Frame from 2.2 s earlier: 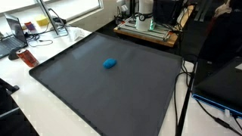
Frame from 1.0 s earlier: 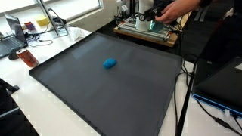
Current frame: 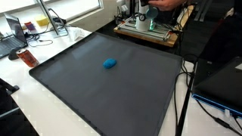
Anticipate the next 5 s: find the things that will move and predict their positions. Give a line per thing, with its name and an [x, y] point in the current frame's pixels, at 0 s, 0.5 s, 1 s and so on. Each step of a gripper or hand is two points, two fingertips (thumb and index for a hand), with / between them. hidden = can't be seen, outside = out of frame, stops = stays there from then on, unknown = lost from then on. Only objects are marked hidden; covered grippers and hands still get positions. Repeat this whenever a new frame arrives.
teal scoop with black grip block: [150, 5] [150, 4] [149, 3] [149, 1] [149, 1] [149, 1] [146, 2] [145, 2] [143, 3] [135, 8] [126, 12]
human hand: [148, 2]/[154, 1] [150, 2]/[154, 1] [151, 1]/[155, 1] [152, 0]/[155, 1] [152, 0]/[155, 1] [150, 0]/[154, 1] [157, 7]/[163, 7] [199, 31]/[203, 29] [234, 53]/[239, 48] outside outside
gripper: outside outside outside outside outside outside outside outside outside [117, 2]/[126, 1] [116, 8]/[125, 7]

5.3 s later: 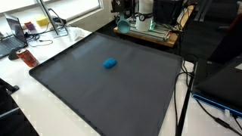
teal scoop with black grip block: [121, 15] [112, 26] [103, 36] [96, 43] [90, 46] [90, 48] [91, 47] [95, 47] [101, 47] [102, 46] [101, 49]
gripper: [116, 8]/[125, 7] [107, 18]/[117, 18] [96, 30]/[106, 31] [91, 38]/[100, 40] [83, 39]/[91, 43] [84, 42]/[91, 48] [85, 40]/[91, 47] [91, 41]/[97, 47] [95, 42]/[101, 48] [95, 41]/[100, 48] [92, 40]/[98, 48]

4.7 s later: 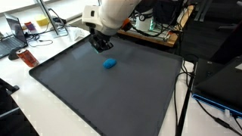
teal scoop with black grip block: [101, 46] [101, 50] [100, 55] [101, 59] [103, 57] [106, 53] [108, 50] [110, 48] [113, 48] [112, 47] [111, 44]
gripper: [94, 40]/[99, 48] [91, 41]/[98, 49] [93, 49]/[101, 55] [96, 54]/[104, 59] [97, 51]/[105, 56] [100, 46]/[109, 50] [102, 43]/[111, 46] [105, 42]/[114, 45] [108, 41]/[118, 44] [108, 40]/[117, 42] [109, 40]/[118, 41]

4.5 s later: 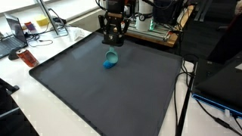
teal scoop with black grip block: [112, 47] [111, 43] [109, 40] [108, 37] [104, 36] [101, 35] [99, 37] [99, 40] [98, 44] [99, 46] [100, 47]
gripper: [108, 40]/[117, 42] [109, 40]/[118, 41] [106, 34]/[114, 35] [101, 32]/[109, 32] [101, 32]/[109, 31] [94, 32]/[101, 29] [90, 31]/[95, 26] [92, 35]/[96, 31] [93, 41]/[96, 37] [92, 42]/[95, 38] [94, 44]/[98, 40]

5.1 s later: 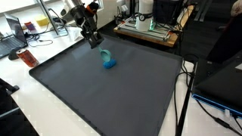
teal scoop with black grip block: [101, 47] [102, 50] [102, 51] [102, 52] [104, 52] [107, 49] [110, 46] [111, 46] [112, 46] [113, 46] [114, 44]
gripper: [95, 44]/[98, 41] [96, 48]/[100, 44] [97, 49]/[101, 45] [96, 49]/[101, 45] [99, 48]/[105, 45] [104, 45]/[110, 42] [107, 40]/[115, 38] [107, 39]/[115, 37] [109, 39]/[116, 38] [111, 39]/[118, 39] [112, 39]/[120, 39]

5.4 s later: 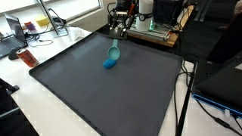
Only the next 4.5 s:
teal scoop with black grip block: [116, 42] [119, 42] [120, 44] [119, 42] [119, 43] [116, 42] [110, 44] [108, 48] [106, 52] [104, 54]
gripper: [113, 36]/[122, 37] [116, 34]/[125, 36] [117, 36]/[126, 39] [116, 34]/[124, 37] [116, 36]/[124, 38] [113, 35]/[120, 39] [106, 37]/[113, 42] [103, 43]/[109, 47] [101, 46]/[107, 50] [99, 49]/[105, 53]

